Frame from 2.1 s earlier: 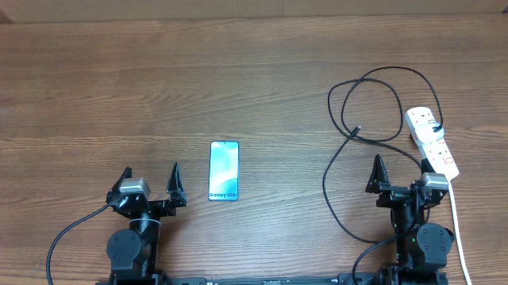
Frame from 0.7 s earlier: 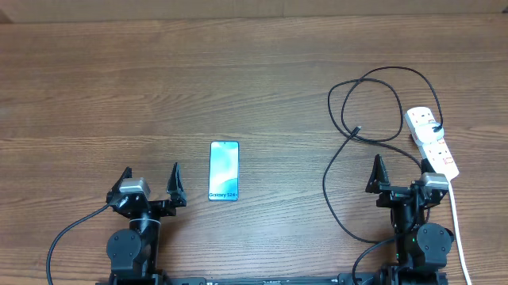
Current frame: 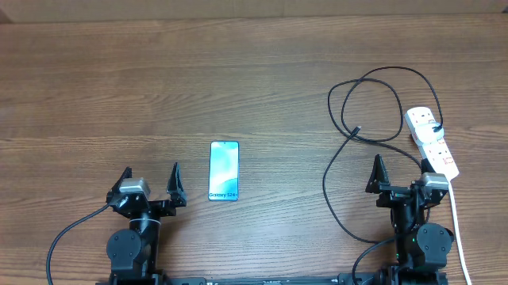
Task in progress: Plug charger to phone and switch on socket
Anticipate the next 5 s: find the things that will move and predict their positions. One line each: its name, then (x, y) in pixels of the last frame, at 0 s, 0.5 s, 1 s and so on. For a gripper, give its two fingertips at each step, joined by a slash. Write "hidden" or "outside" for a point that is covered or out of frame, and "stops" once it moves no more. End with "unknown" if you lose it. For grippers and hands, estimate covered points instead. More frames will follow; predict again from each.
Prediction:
robot's left gripper: (130, 169)/(172, 166) (130, 169)/(172, 166) (130, 169)/(172, 166) (130, 169)/(172, 166) (130, 169)/(172, 166) (138, 169)/(180, 169) (139, 162)/(182, 164) (141, 145)/(184, 144) (161, 138)/(199, 135) (189, 146)/(229, 148) (191, 149)/(231, 150)

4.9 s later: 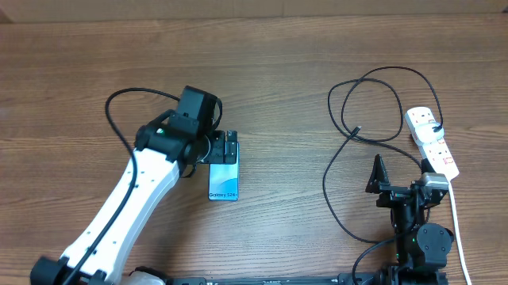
blue-screen Galaxy phone: (224, 171) (224, 171) (224, 171) (224, 171) (224, 171) (224, 171) (225, 171) (225, 171) (225, 170) (225, 167) (226, 161)
robot's left gripper: (191, 147)/(231, 148) (194, 157)/(231, 160) (195, 164)/(232, 166) (202, 167)/(239, 166) (203, 165)/(240, 164) (205, 174)/(240, 173) (211, 174)/(235, 172) (212, 173)/(235, 172) (212, 173)/(235, 172) (212, 169)/(235, 168) (211, 165)/(234, 164)

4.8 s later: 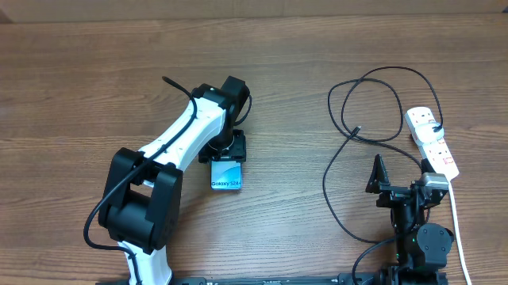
blue-screen Galaxy phone: (226, 160) (225, 162) (225, 158) (227, 160) (227, 159) (235, 158) (237, 158) (236, 156) (236, 136) (230, 124) (225, 117)
robot's left gripper: (213, 162)/(236, 161) (211, 165)/(235, 165) (210, 160)/(236, 161) (215, 164)/(239, 162) (214, 164)/(237, 157) (224, 165)/(246, 154) (225, 164)/(247, 154) (225, 164)/(247, 153) (224, 142)/(245, 135) (216, 126)/(238, 120) (214, 123)/(235, 116)
robot's right gripper: (380, 157)/(423, 160) (380, 157)/(423, 160) (380, 157)/(423, 160) (380, 157)/(423, 160) (380, 157)/(423, 160) (380, 157)/(423, 160) (380, 157)/(423, 160) (380, 157)/(423, 160) (380, 157)/(423, 160) (380, 157)/(423, 160) (362, 161)/(393, 159)

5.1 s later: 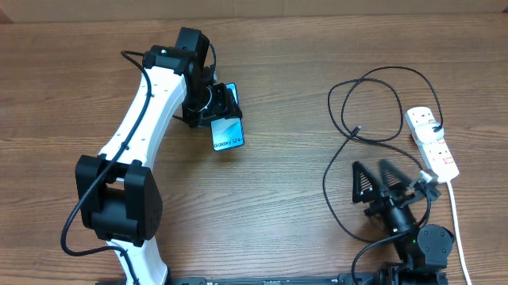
blue-screen Galaxy phone: (225, 117) (225, 117) (225, 117) (223, 119) (223, 120) (226, 121) (241, 120) (246, 123) stops
robot's left gripper: (214, 123)/(235, 116) (214, 123)/(235, 117) (213, 123)/(235, 116) (213, 125)/(235, 117) (210, 126)/(230, 113) (218, 127)/(236, 111) (232, 126)/(250, 111) (238, 129)/(257, 114) (239, 129)/(258, 114) (239, 129)/(258, 114) (229, 126)/(260, 103)
robot's right gripper: (356, 164)/(378, 162) (344, 173)/(359, 175) (345, 156)/(368, 173) (296, 151)/(317, 169) (256, 152)/(282, 158) (241, 135)/(265, 144) (242, 130)/(258, 138) (251, 127)/(259, 131) (253, 128)/(257, 130) (254, 130)/(254, 130) (251, 135)/(251, 135)

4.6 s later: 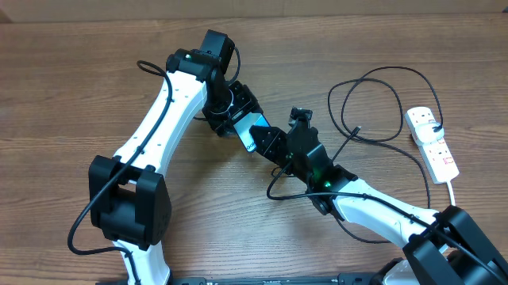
blue-screen Galaxy phone: (247, 123) (249, 121) (251, 118) (252, 115) (246, 121) (245, 122) (245, 124) (245, 127) (245, 127) (245, 127) (249, 131)
robot's left gripper: (237, 130)/(259, 113) (219, 123)/(250, 100) (160, 111)/(195, 88) (145, 112)/(184, 91) (145, 125)/(185, 105) (129, 125)/(175, 111) (127, 155)/(171, 137) (178, 159)/(203, 132) (184, 153)/(204, 120) (189, 149)/(209, 117) (211, 153)/(227, 123)
robot's right gripper: (254, 131)/(254, 131) (251, 136)/(251, 136) (249, 132)/(249, 132) (261, 123)/(261, 123) (256, 128)/(256, 128) (256, 128)/(256, 128) (256, 131)/(256, 131) (256, 134)/(256, 134) stops

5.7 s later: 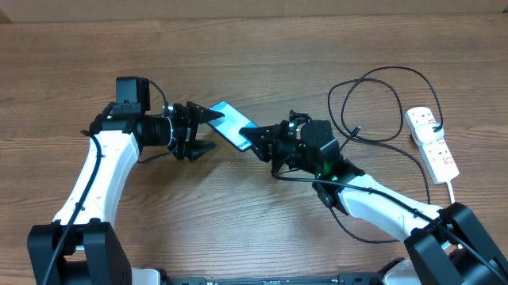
blue-screen Galaxy phone: (233, 127) (225, 131) (223, 125) (215, 118) (215, 124) (218, 132) (231, 140) stops
robot's left gripper: (215, 143)/(221, 118) (218, 128)/(221, 112) (224, 119)/(224, 118) (214, 115)/(214, 115) (209, 118)/(209, 117) (223, 123)/(223, 123) (238, 131)/(238, 131) stops
robot's right gripper: (243, 133)/(243, 133) (235, 137)/(235, 137) (232, 133)/(232, 133) (233, 130)/(232, 148) (243, 138)/(266, 153) (312, 128)/(342, 150) (333, 127)/(360, 153) (328, 135)/(353, 158) (332, 135)/(351, 154) (340, 134)/(347, 141) (317, 146)/(317, 146)

